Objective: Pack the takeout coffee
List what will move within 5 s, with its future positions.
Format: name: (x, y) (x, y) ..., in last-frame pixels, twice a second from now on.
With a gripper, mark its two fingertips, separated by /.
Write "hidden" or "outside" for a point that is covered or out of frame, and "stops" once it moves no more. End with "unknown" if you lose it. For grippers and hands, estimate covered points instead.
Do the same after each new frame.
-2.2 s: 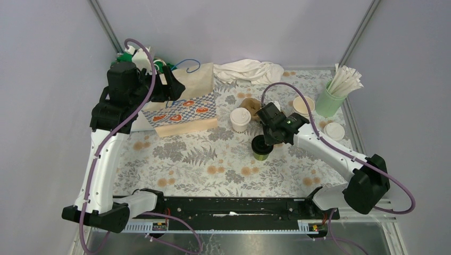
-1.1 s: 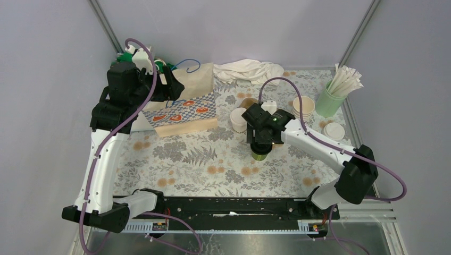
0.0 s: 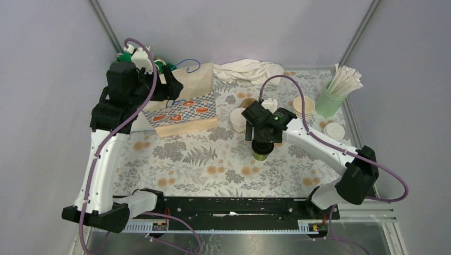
green coffee cup with black lid: (262, 149) (262, 149) (262, 148) (262, 148) (261, 147) (261, 147) (261, 146) (258, 129) (248, 96) (225, 78) (205, 87)
checkered paper bag with blue handles: (182, 101) (182, 101) (182, 101) (182, 101) (182, 101) (182, 101) (182, 101) (182, 101) (182, 101) (186, 102) (192, 112)
brown cardboard cup carrier: hidden hidden hidden hidden hidden hidden hidden hidden hidden (185, 113) (186, 122)
robot's left gripper: (164, 85)/(182, 85) (163, 85)/(182, 85) (162, 86)/(181, 86) (162, 86)/(181, 86) (162, 86)/(181, 86) (162, 86)/(181, 86) (161, 86)/(180, 86) (147, 88)/(166, 85) (148, 96)/(167, 93) (156, 94)/(156, 94) (159, 101)/(159, 101)
robot's right gripper: (252, 137)/(272, 138) (252, 140)/(272, 140) (255, 144)/(274, 144) (254, 142)/(273, 143) (254, 143)/(273, 143) (253, 143)/(272, 143) (253, 142)/(271, 142) (250, 128)/(267, 126) (247, 97)/(264, 91) (228, 78)/(244, 67) (207, 91)/(219, 76)

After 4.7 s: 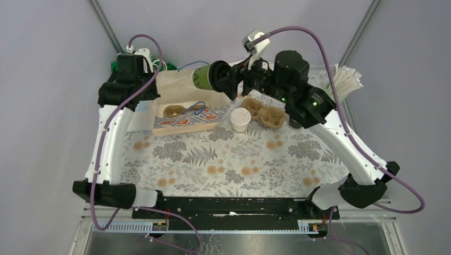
green coffee cup with black lid: (211, 77) (200, 96) (211, 131) (224, 143) (230, 147) (231, 147) hidden hidden hidden hidden hidden
checkered paper bag with blue handles: (190, 103) (193, 121) (212, 137) (221, 135) (227, 135) (233, 140) (235, 141) (237, 139) (237, 141) (237, 144) (236, 147)
white lidded coffee cup: (240, 120) (240, 120) hidden hidden hidden (253, 117) (257, 119) (261, 120) (263, 122) (266, 125) (267, 130)
brown cardboard cup carrier: (185, 113) (186, 131) (206, 145) (217, 141) (223, 138) (230, 140) (234, 139) (237, 135) (236, 137) (234, 139) (230, 142)
robot's left gripper: (155, 93)/(155, 93) (164, 106)/(164, 106) (183, 115)/(183, 115) (198, 108)/(198, 108) (219, 101)/(219, 101) (226, 105)/(226, 105) (224, 103)/(224, 103) (224, 104)/(224, 104) (223, 107)/(223, 107) (220, 112)/(220, 112) (216, 116)/(216, 116)
robot's right gripper: (215, 82)/(229, 69) (204, 102)/(215, 86) (212, 147)/(221, 129) (225, 150)/(236, 133) (225, 154)/(234, 138) (229, 152)/(241, 136) (230, 159)/(241, 143) (239, 161)/(250, 146) (240, 157)/(250, 141) (240, 159)/(250, 144) (240, 163)/(250, 147)

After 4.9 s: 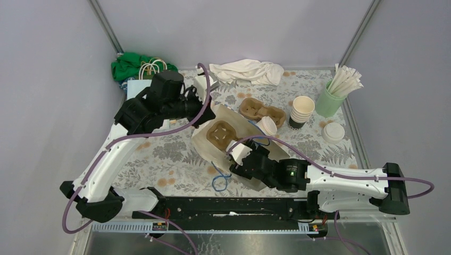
green coffee cup with black lid: hidden (235, 150) (235, 152) (239, 154) (243, 154) (243, 156) (241, 153) (242, 151) (240, 150) (238, 148) (237, 145)
checkered paper bag with blue handles: (237, 147) (233, 149) (233, 150) (235, 150) (237, 149) (235, 150) (231, 148) (230, 147) (230, 146) (228, 144) (225, 139)
white lidded coffee cup: (266, 127) (271, 145) (273, 153) (274, 154) (275, 153) (276, 154) (276, 151) (277, 149) (277, 146) (276, 140) (277, 140)
brown cardboard cup carrier: (231, 142) (226, 142) (226, 144) (229, 144) (232, 144) (231, 143) (231, 142) (233, 142) (233, 142) (231, 140) (229, 132)
robot's left gripper: (216, 116)/(216, 116) (216, 117)/(216, 117) (217, 118)/(217, 118) (217, 118)/(217, 118) (217, 119)/(217, 119) (218, 122)/(218, 122) (219, 124)/(219, 124) (219, 126)/(219, 126) (219, 127)/(219, 127) (218, 127)/(218, 127) (214, 115)/(214, 115)
robot's right gripper: (241, 163)/(251, 147) (234, 165)/(243, 149) (236, 167)/(245, 151) (241, 167)/(250, 151) (245, 171)/(254, 154) (242, 170)/(251, 154) (239, 168)/(247, 153) (242, 166)/(251, 152) (241, 165)/(251, 150) (238, 163)/(247, 148) (234, 159)/(243, 144)

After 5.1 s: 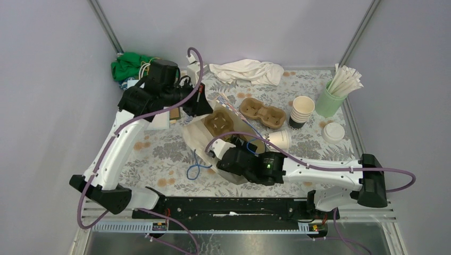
checkered paper bag with blue handles: (224, 139) (225, 132) (225, 131) stops
robot's left gripper: (213, 111)/(213, 111) (216, 103)/(216, 103) (216, 91)/(216, 91) (213, 92)/(213, 92) stops
robot's right gripper: (234, 159)/(242, 144) (235, 153)/(244, 138) (230, 149)/(239, 134) (227, 150)/(237, 137) (226, 149)/(237, 136) (227, 147)/(239, 137) (226, 146)/(238, 136) (225, 146)/(236, 136) (224, 145)/(236, 136) (224, 144)/(236, 135) (224, 144)/(240, 132)

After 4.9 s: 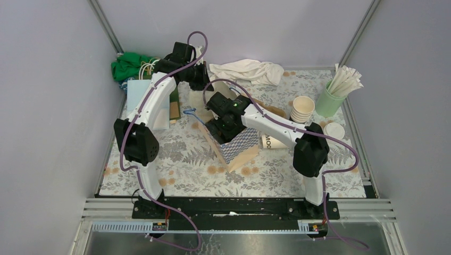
green coffee cup with black lid: hidden hidden (232, 137) (232, 137) (228, 132) (224, 127) stops
checkered paper bag with blue handles: (225, 129) (227, 127) (228, 127) (228, 127) (219, 123) (211, 119) (207, 118) stops
robot's left gripper: (213, 89)/(213, 89) (213, 90)/(213, 90) (213, 90)/(213, 90) (211, 90)/(211, 90) (199, 91)/(199, 91) (174, 96)/(177, 94) (163, 90)/(179, 82) (229, 105)/(246, 112) (266, 153)/(274, 157) (269, 148)/(272, 149) (265, 146)/(269, 147)
robot's right gripper: (222, 144)/(238, 133) (226, 144)/(242, 132) (225, 136)/(242, 124) (222, 124)/(240, 111) (237, 109)/(259, 98) (276, 117)/(299, 122) (284, 130)/(303, 138) (281, 128)/(297, 132) (288, 125)/(299, 129) (285, 127)/(295, 131) (284, 129)/(293, 132)

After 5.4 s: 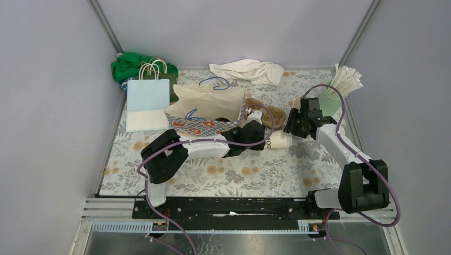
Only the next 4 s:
checkered paper bag with blue handles: (207, 116) (207, 114) (207, 113) (207, 113) (207, 112) (206, 109) stops
robot's left gripper: (260, 142)/(265, 143) (263, 138)/(267, 139) (263, 139)/(264, 139) (262, 143)/(263, 143) (262, 139)/(268, 140) (268, 127)/(275, 129) (269, 130)/(272, 130) (271, 137)/(273, 138) (272, 141)/(274, 141)
robot's right gripper: (284, 130)/(293, 133) (284, 130)/(291, 133) (283, 126)/(289, 128) (276, 129)/(280, 131) (291, 128)/(302, 132) (288, 134)/(298, 139) (287, 136)/(294, 140) (284, 128)/(290, 131) (276, 132)/(283, 135)

